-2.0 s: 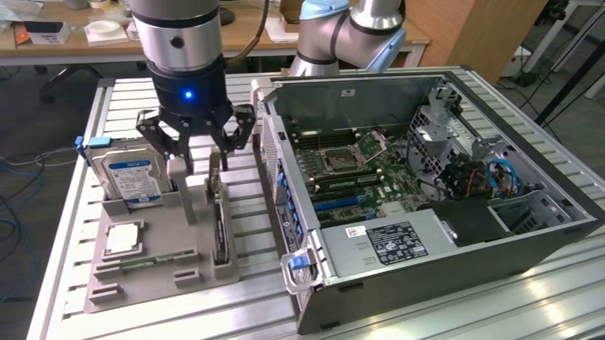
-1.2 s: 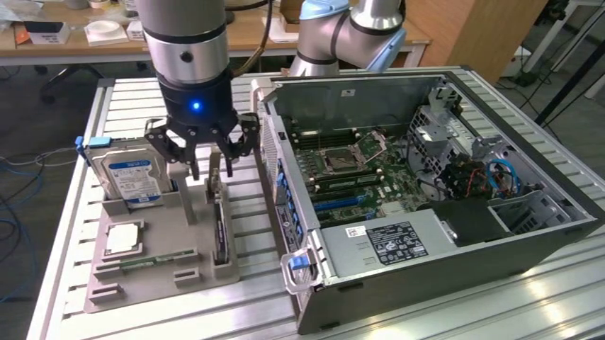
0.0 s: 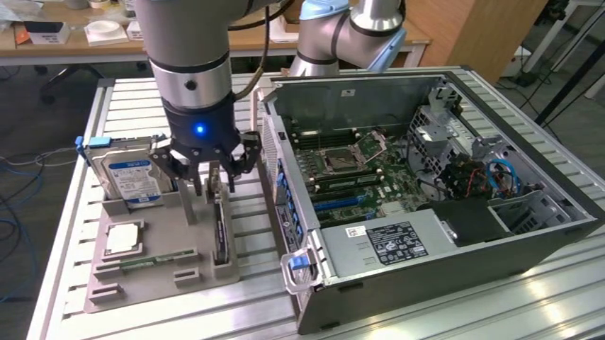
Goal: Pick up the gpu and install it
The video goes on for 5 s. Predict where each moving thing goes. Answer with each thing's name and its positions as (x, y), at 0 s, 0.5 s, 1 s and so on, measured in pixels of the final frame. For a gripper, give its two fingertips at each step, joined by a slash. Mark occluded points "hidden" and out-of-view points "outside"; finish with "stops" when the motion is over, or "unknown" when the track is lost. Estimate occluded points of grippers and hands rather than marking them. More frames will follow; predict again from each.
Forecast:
gripper: (230, 188)/(200, 191) (231, 193)/(201, 196) (232, 200)/(203, 203) (233, 206)/(204, 209) (234, 211)/(205, 214) (234, 216)/(206, 219) (235, 219)/(206, 223) (235, 219)/(206, 223) (235, 220)/(206, 223) (234, 220)/(207, 223) (228, 221)/(213, 223)

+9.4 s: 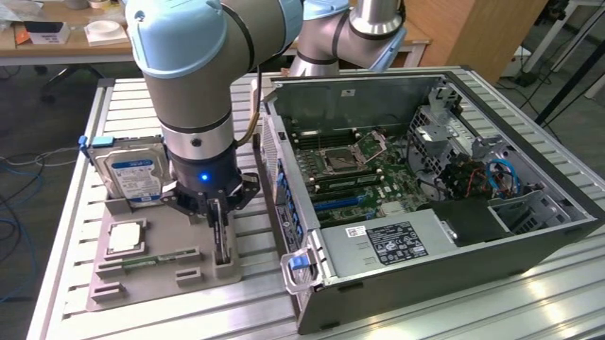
black graphics card: (219, 216) (219, 215) (219, 214) (219, 213) (218, 211) (218, 209) (217, 206) (216, 203) (216, 200) (215, 197) (214, 194)
gripper: (223, 222)/(213, 223) (223, 222)/(213, 223) (223, 220)/(212, 222) (223, 219)/(212, 221) (223, 217)/(212, 218) (222, 215)/(211, 216) (222, 212)/(211, 213) (221, 207)/(210, 209) (221, 204)/(209, 206) (220, 200)/(209, 202) (220, 197)/(208, 199)

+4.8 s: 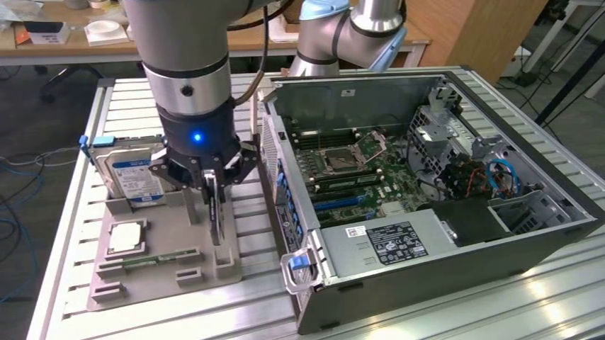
black graphics card: (215, 195) (214, 192) (213, 190) (213, 188) (212, 185) (211, 181) (211, 176) (210, 170) (209, 164) (208, 158) (207, 152)
gripper: (220, 199)/(208, 200) (220, 196)/(208, 197) (220, 194)/(207, 195) (219, 192)/(207, 193) (218, 188)/(206, 189) (218, 185)/(205, 186) (217, 180)/(204, 182) (216, 174)/(203, 175) (215, 168)/(202, 169) (215, 163)/(201, 164) (214, 157)/(200, 158)

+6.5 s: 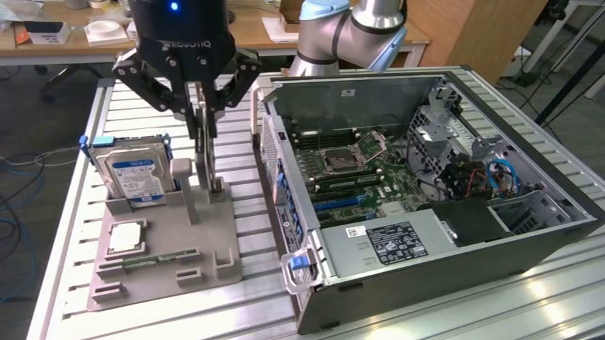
black graphics card: (203, 131) (202, 128) (202, 127) (203, 127) (205, 127) (206, 127) (206, 127) (207, 127) (208, 127) (214, 127) (220, 126)
gripper: (211, 133)/(196, 134) (210, 130)/(195, 130) (210, 130)/(195, 130) (210, 130)/(195, 130) (212, 129)/(197, 130) (213, 129)/(198, 130) (213, 129)/(198, 130) (213, 129)/(198, 130) (215, 129)/(200, 130) (220, 128)/(205, 129) (224, 128)/(210, 129)

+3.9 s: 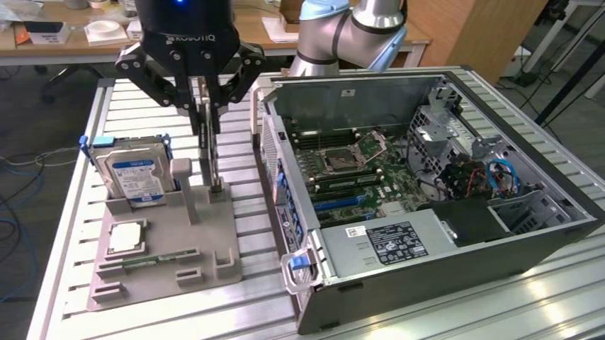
black graphics card: (207, 127) (213, 127) (219, 126) (224, 126) (231, 125) (238, 125) (245, 124) (252, 123) (260, 123) (271, 122) (281, 122)
gripper: (214, 129)/(199, 130) (218, 129)/(203, 129) (224, 128)/(209, 129) (230, 128)/(215, 128) (240, 127)/(226, 127) (247, 126)/(233, 127) (248, 126)/(233, 126) (253, 125)/(239, 126) (263, 124)/(249, 125) (271, 123)/(257, 124) (282, 122)/(268, 123)

